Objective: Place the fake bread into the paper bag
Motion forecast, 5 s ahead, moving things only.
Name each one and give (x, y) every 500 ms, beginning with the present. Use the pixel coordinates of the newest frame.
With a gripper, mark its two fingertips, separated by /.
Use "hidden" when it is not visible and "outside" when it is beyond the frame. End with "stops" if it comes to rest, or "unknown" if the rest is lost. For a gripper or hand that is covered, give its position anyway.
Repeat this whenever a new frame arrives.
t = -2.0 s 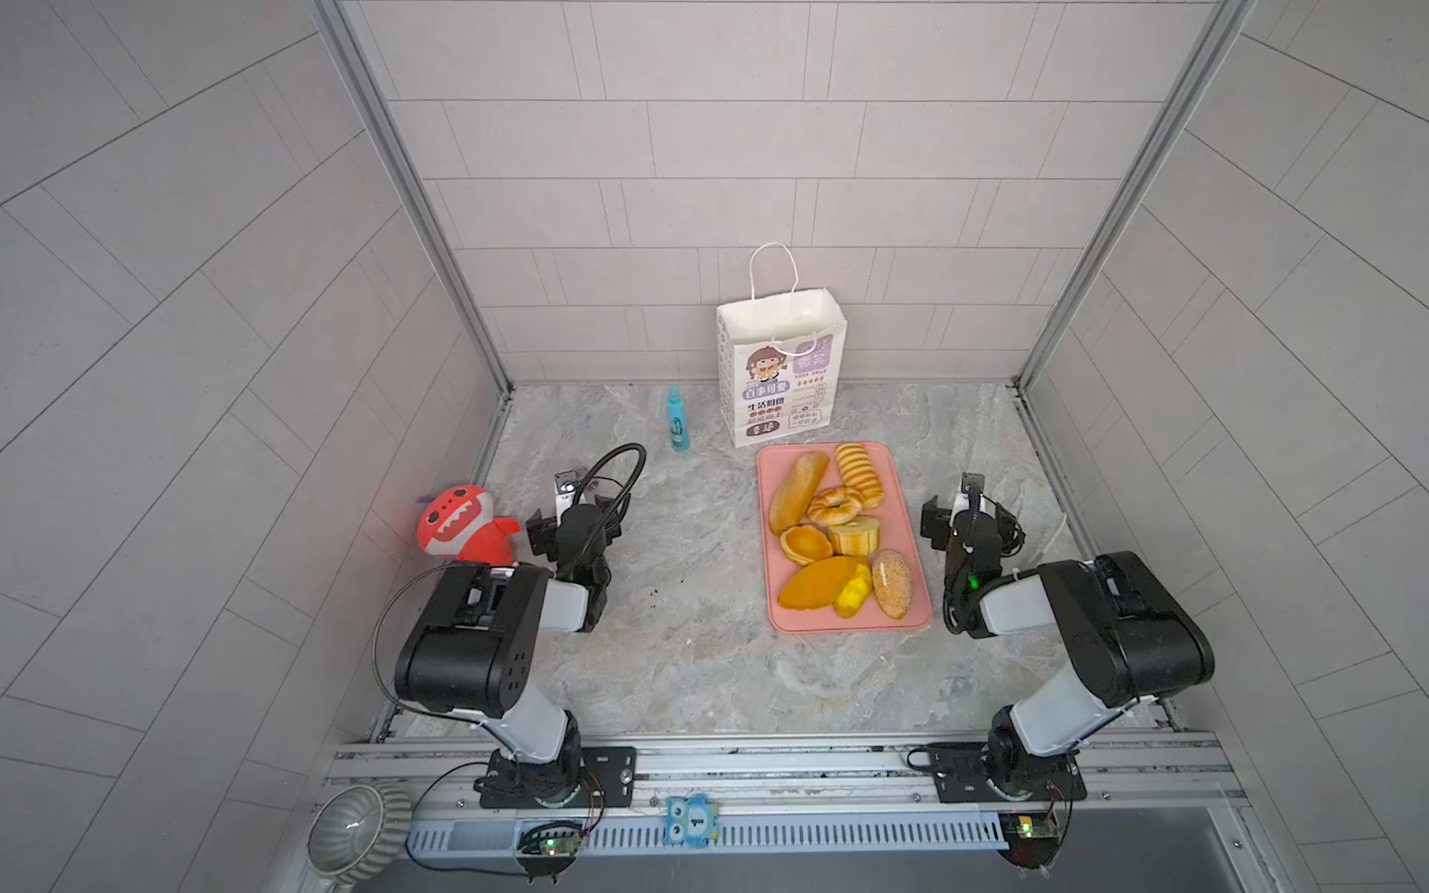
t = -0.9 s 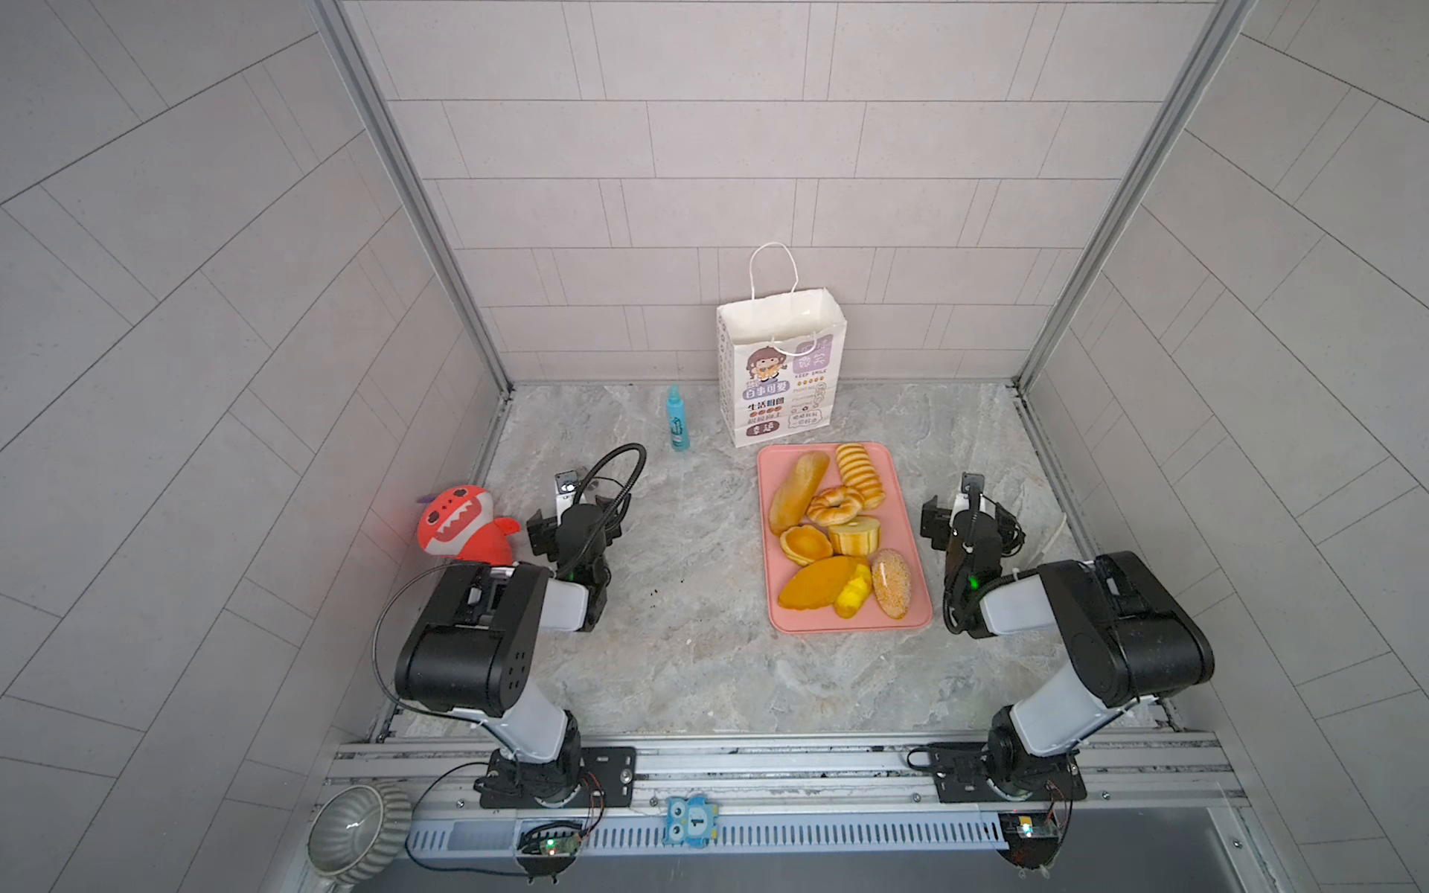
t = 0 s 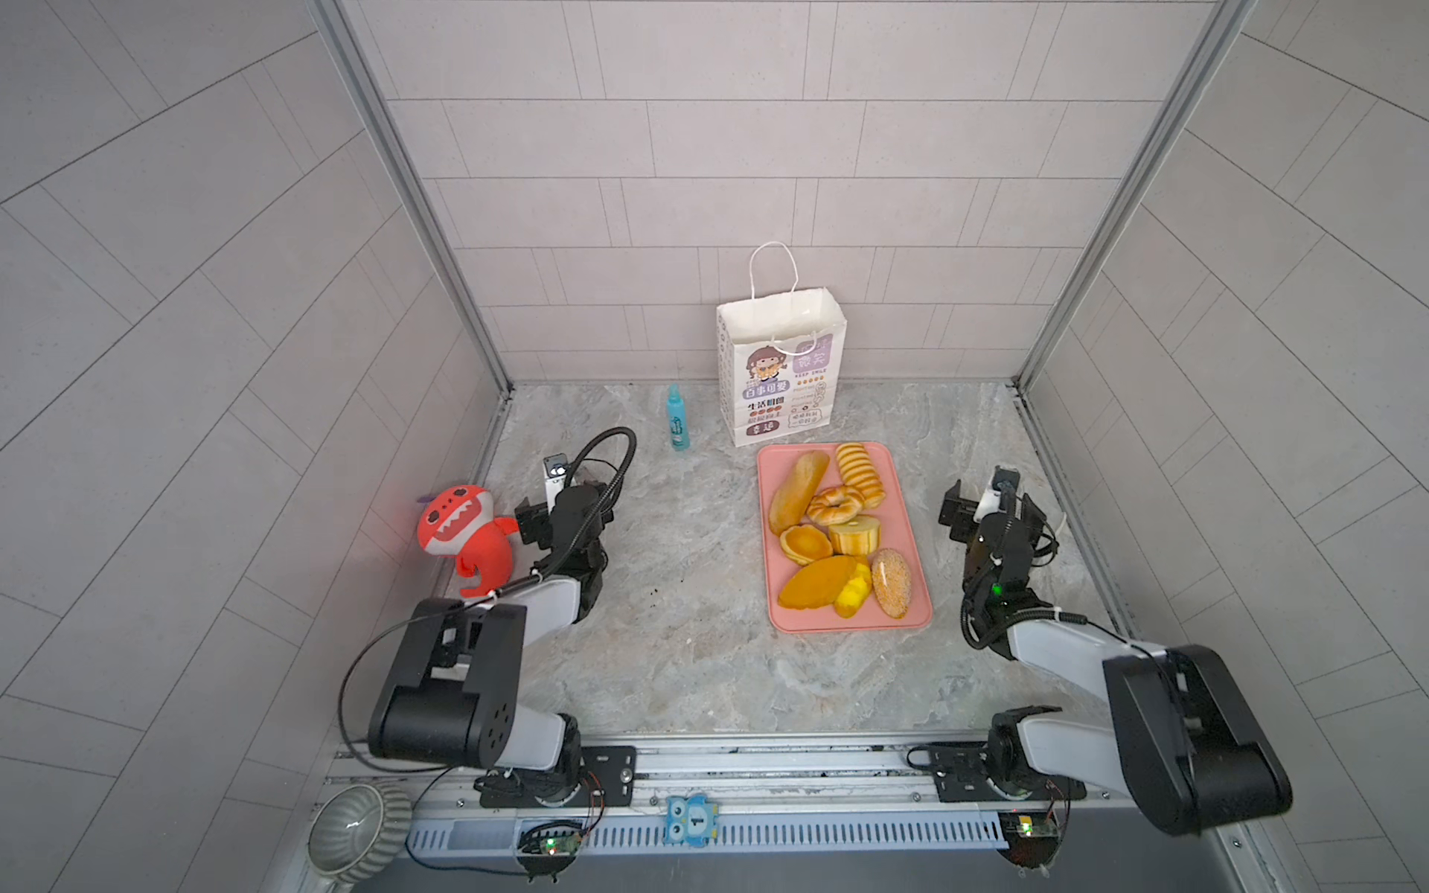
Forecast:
white paper bag: (782, 366) (782, 366) (782, 366) (782, 366) (782, 366) (782, 366) (782, 366) (782, 364) (770, 357) (761, 334) (751, 353)
left gripper: (549, 496)/(592, 491) (545, 438)/(589, 438) (625, 326)/(650, 335) (667, 324)/(689, 335) (709, 322)/(728, 335) (724, 327)/(743, 339) (723, 333)/(741, 341) (727, 333)/(741, 338) (729, 317)/(740, 323) (723, 291)/(731, 298) (692, 311)/(698, 318)
right gripper: (967, 505)/(1009, 511) (960, 464)/(980, 433) (947, 471)/(947, 433) (945, 472)/(942, 436) (943, 473)/(937, 439) (940, 472)/(933, 439) (937, 472)/(928, 439) (936, 475)/(927, 443) (936, 479)/(927, 446) (937, 482)/(928, 448) (927, 491)/(917, 456)

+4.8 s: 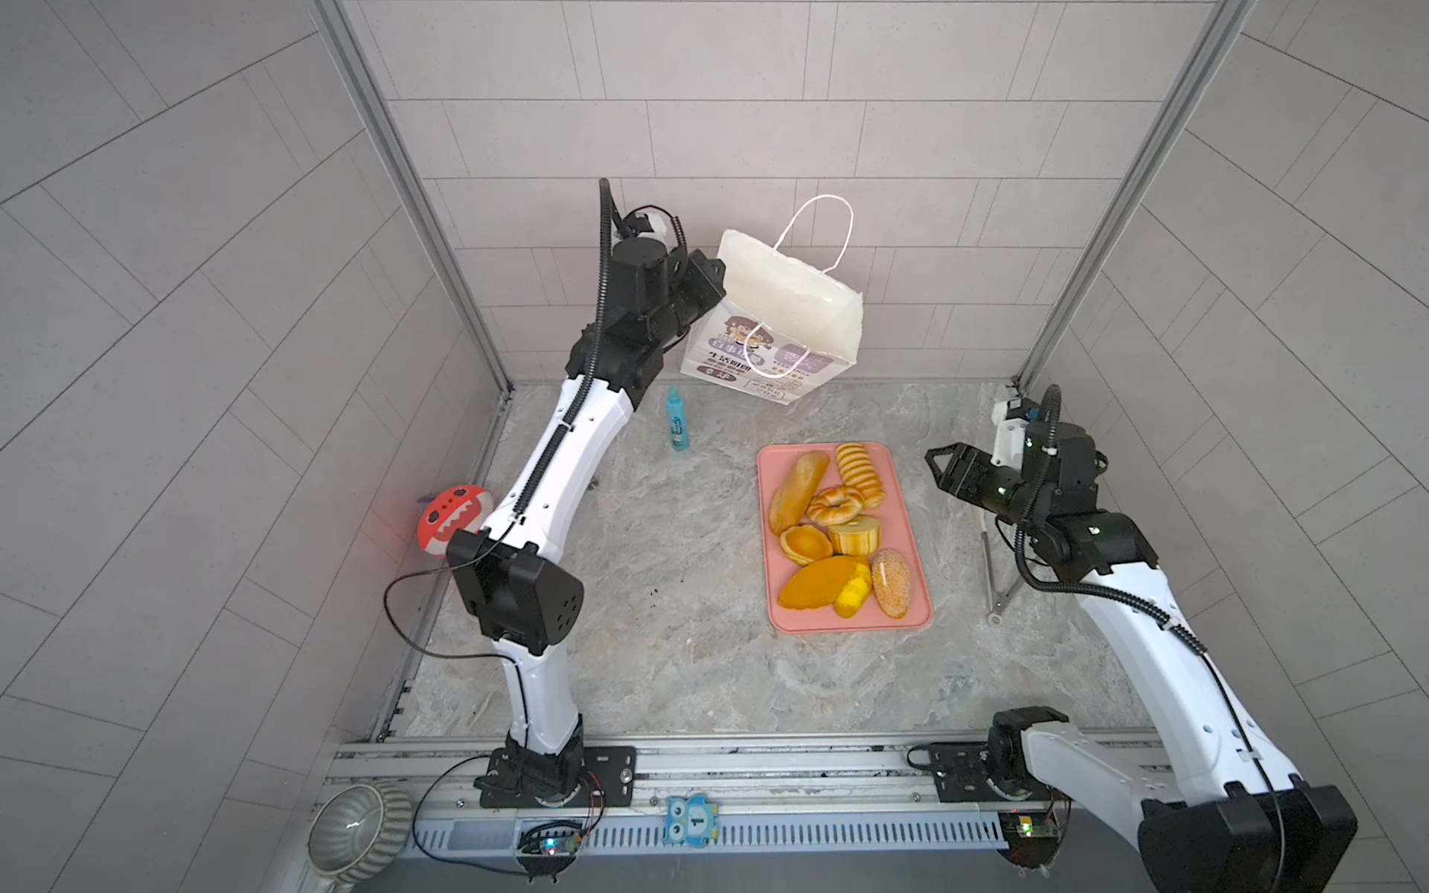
white paper bag: (773, 317) (726, 395) (672, 489) (649, 535) (663, 541) (679, 544) (683, 542) (680, 534) (674, 527) stops
left gripper: (717, 277)/(723, 284) (664, 351)/(670, 359) (626, 439)/(630, 448) (598, 490)/(603, 501) (588, 499)/(591, 524) (578, 505)/(581, 544) (607, 486)/(605, 525) (631, 474)/(624, 511) (636, 485)/(625, 523) (642, 501)/(625, 538) (650, 509)/(627, 546)
right gripper: (936, 484)/(927, 451) (918, 498)/(905, 462) (888, 516)/(870, 476) (847, 553)/(827, 517) (817, 570)/(799, 534) (789, 585)/(773, 550) (781, 571)/(766, 538) (772, 550)/(758, 517) (756, 531)/(743, 500) (742, 515)/(729, 487) (736, 503)/(722, 476)

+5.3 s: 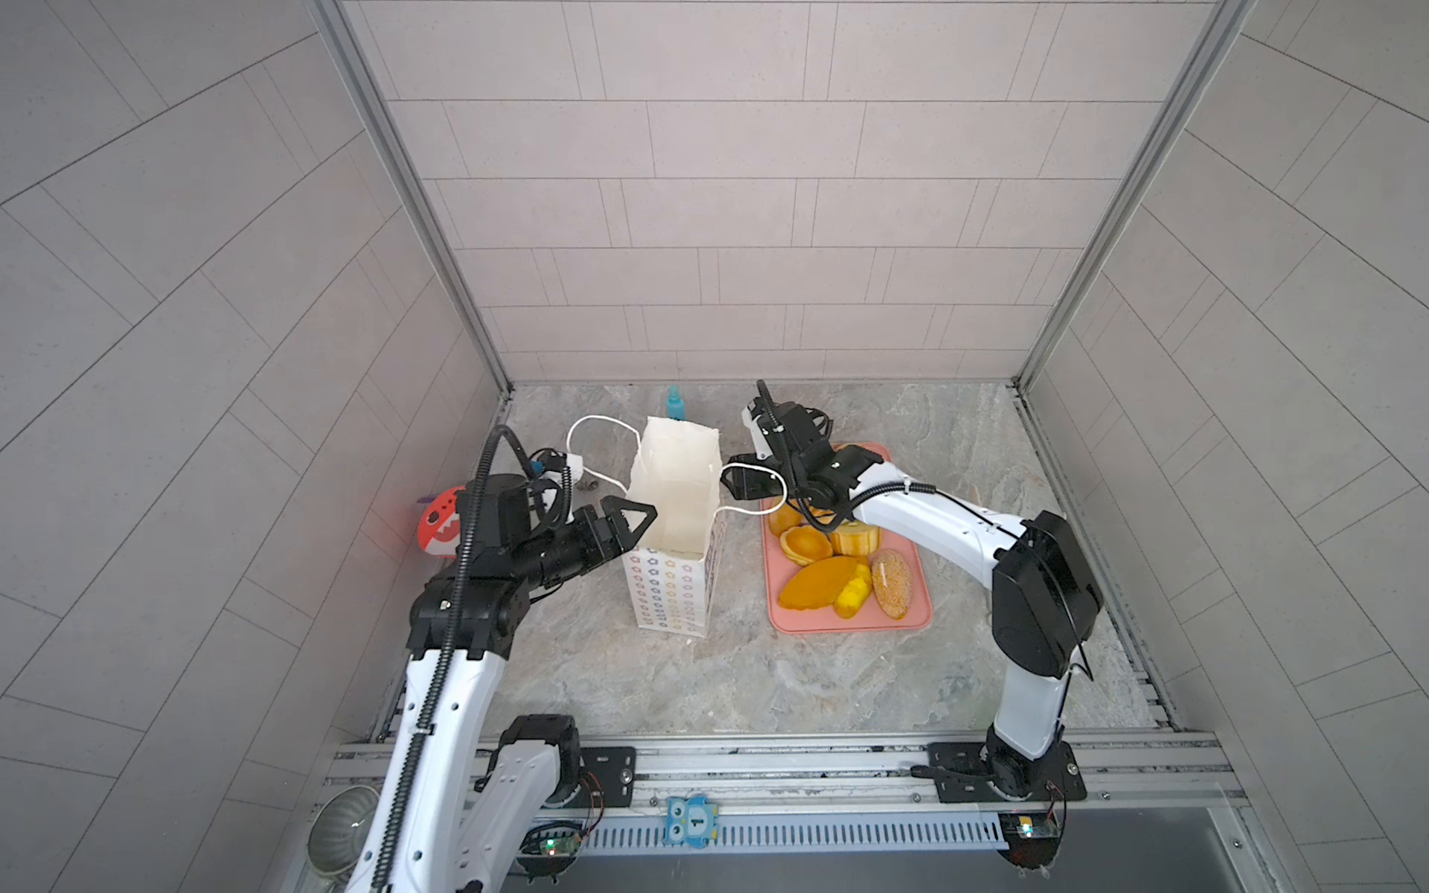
white-tipped metal tongs: (1007, 556) (1007, 556) (1007, 556) (1007, 555) (1005, 552) (997, 543) (993, 537) (991, 528) (988, 510) (924, 482) (906, 497)
left gripper: (656, 511)/(630, 547) (628, 499)/(615, 537) (619, 485)/(614, 524) (627, 488)/(622, 529) (633, 497)/(628, 537) (636, 500)/(630, 541) (636, 500)/(630, 542) (635, 501)/(629, 543) (627, 502)/(624, 544) (614, 489)/(616, 527) (629, 487)/(626, 525)
right gripper: (735, 496)/(721, 469) (827, 496)/(822, 461) (963, 515)/(980, 479) (969, 573)/(994, 546) (957, 568)/(996, 559) (953, 560)/(998, 562) (955, 551)/(995, 557) (966, 546)/(993, 551) (972, 536)/(996, 534) (922, 513)/(942, 502) (909, 521)/(927, 510)

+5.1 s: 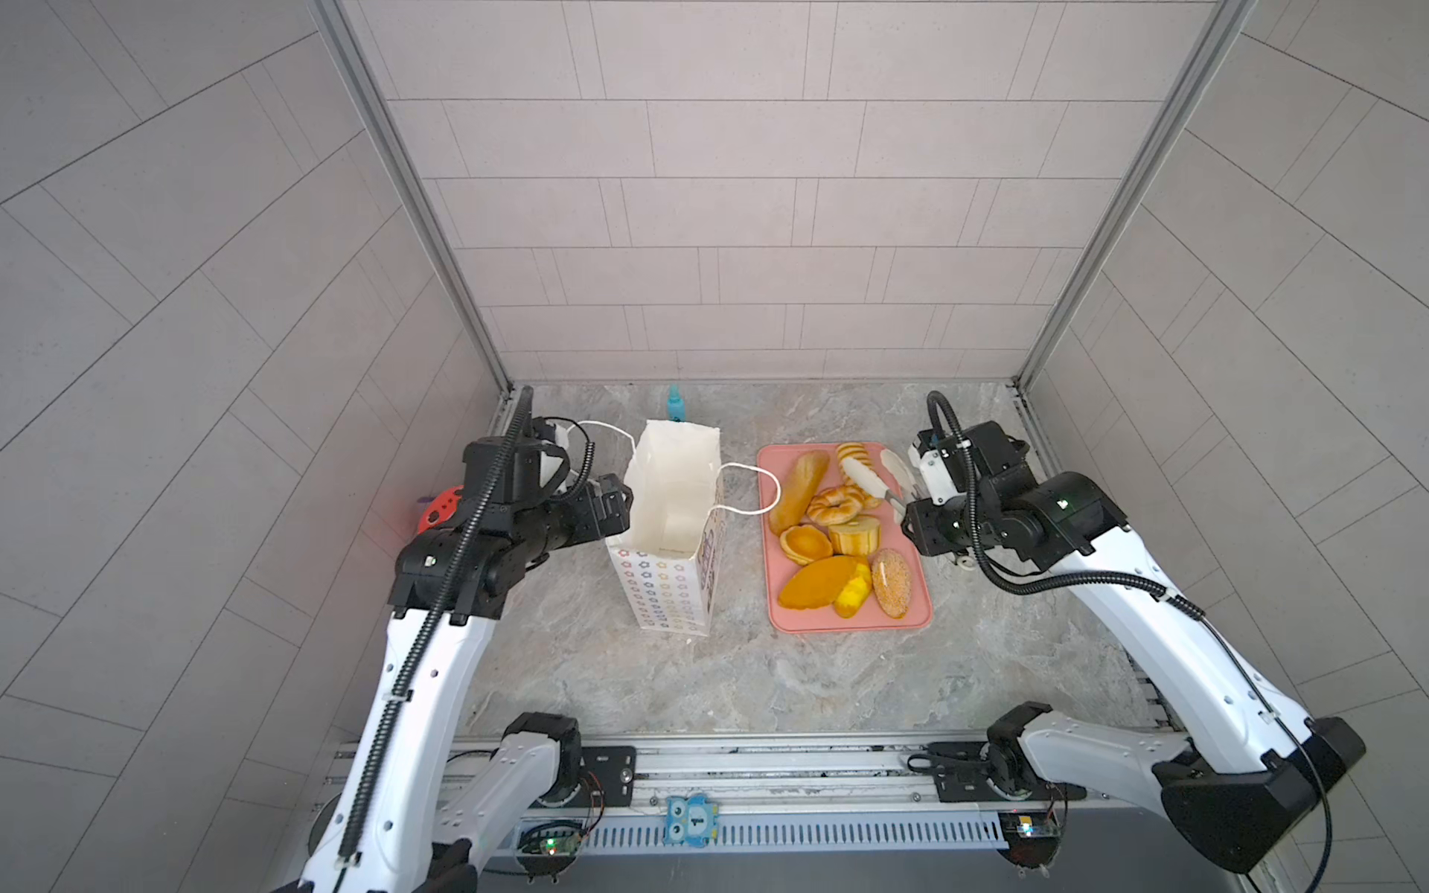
long baguette bread: (797, 491) (797, 491) (797, 491) (797, 491) (797, 491) (798, 489) (805, 479) (819, 455) (834, 397) (803, 352) (736, 368)
white-tipped metal tongs: (902, 500) (876, 486) (858, 476) (848, 479) (840, 483) (837, 483) (842, 472) (859, 449) (886, 409) (869, 377) (807, 393)
right gripper: (907, 522)/(924, 511) (878, 506)/(895, 494) (858, 490)/(874, 479) (849, 490)/(864, 479) (841, 491)/(857, 480) (837, 489)/(853, 478) (842, 480)/(857, 469) (857, 463)/(872, 452) (882, 434)/(898, 420) (867, 409)/(882, 395) (809, 425)/(825, 412)

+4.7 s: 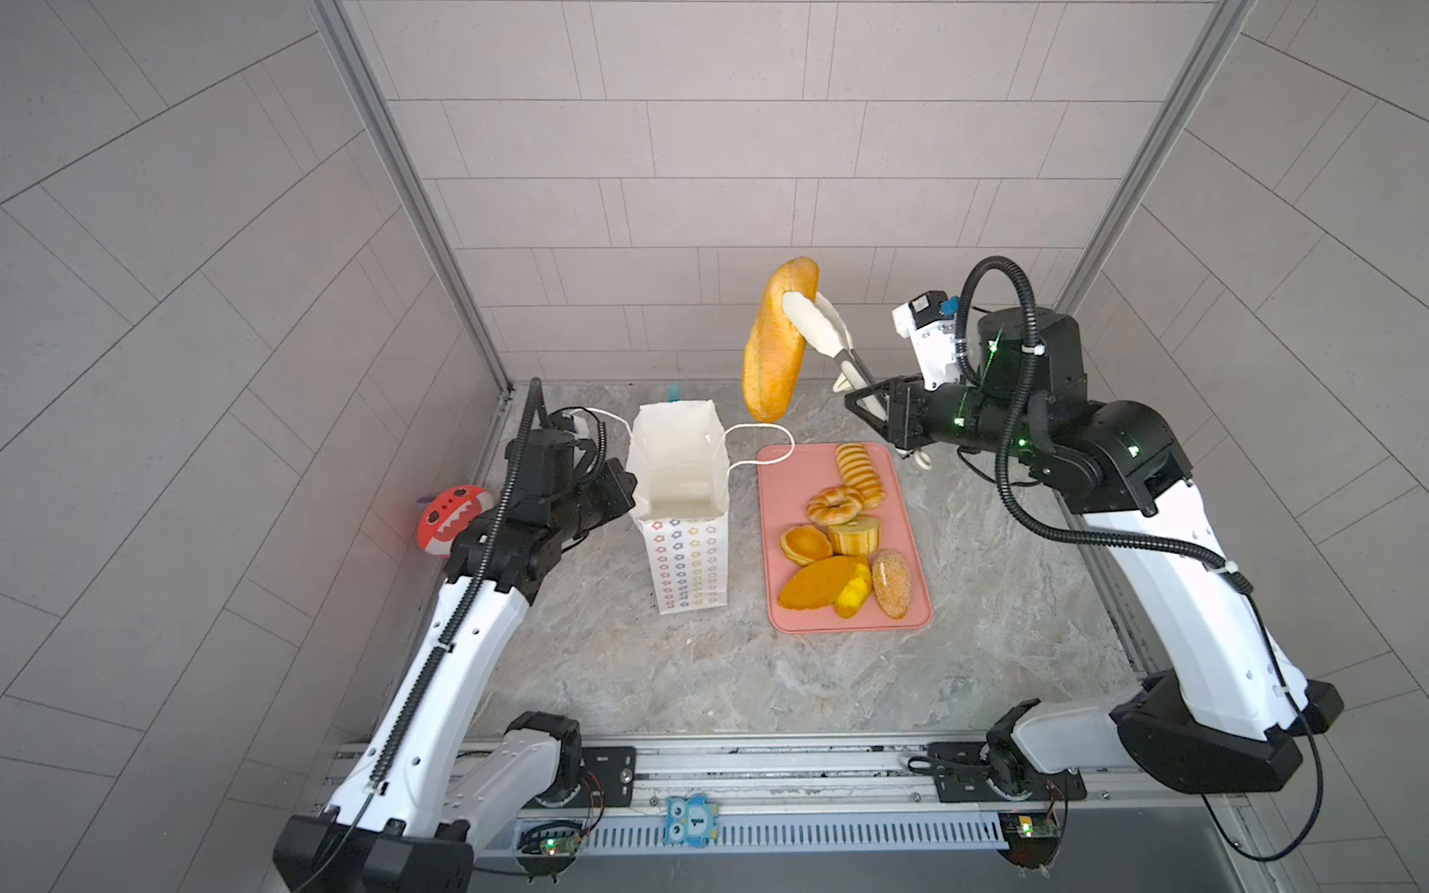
long baguette bread: (779, 339) (707, 388) (690, 415) (686, 445) (685, 456) (686, 465) (687, 501) (688, 516) stops
white-tipped metal tongs: (851, 368) (778, 409) (755, 430) (745, 455) (744, 464) (743, 463) (740, 456) (742, 448) (790, 419) (866, 417) (890, 440)
right gripper: (851, 402)/(866, 388) (782, 441)/(797, 428) (759, 461)/(775, 448) (750, 482)/(765, 469) (748, 492)/(764, 477) (746, 492)/(764, 474) (744, 487)/(764, 469) (748, 479)/(768, 461) (793, 451)/(813, 436) (863, 447)/(883, 435) (882, 460)/(903, 451)

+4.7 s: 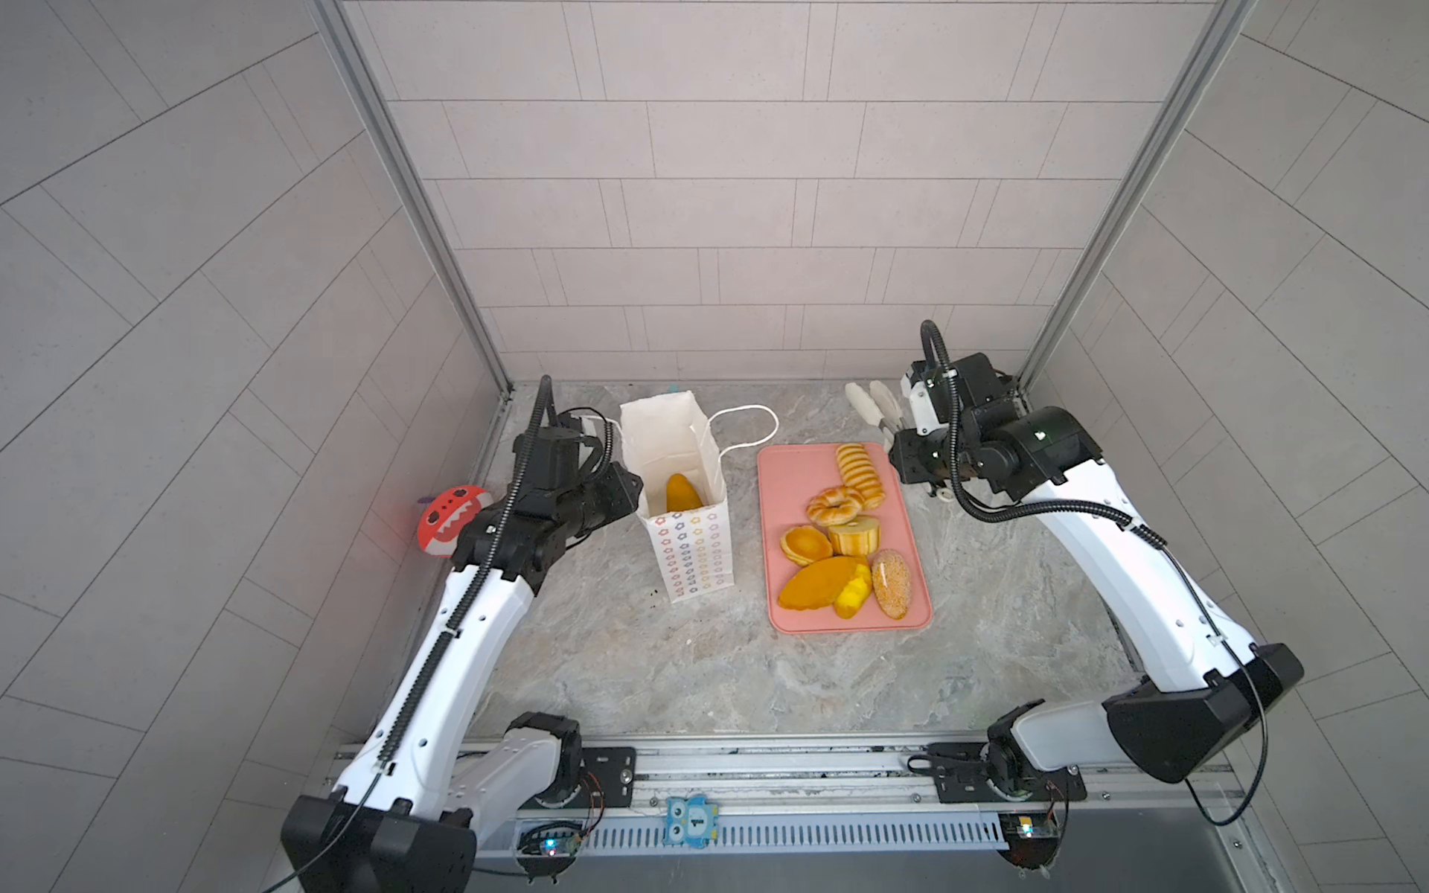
striped ridged bread: (860, 473) (860, 473) (860, 473) (860, 473) (860, 473) (862, 473) (863, 473) (868, 464) (872, 453) (877, 439) (880, 426)
white-tipped metal tongs: (895, 426) (887, 449) (879, 463) (873, 464) (869, 462) (869, 462) (872, 464) (877, 458) (883, 450) (891, 439) (898, 426)
right gripper: (891, 455)/(911, 444) (877, 462)/(898, 455) (866, 467)/(888, 462) (859, 466)/(882, 462) (855, 465)/(877, 460) (855, 466)/(876, 462) (859, 469)/(877, 464) (864, 463)/(882, 458) (870, 455)/(888, 450) (877, 447)/(895, 441) (887, 441)/(905, 434)

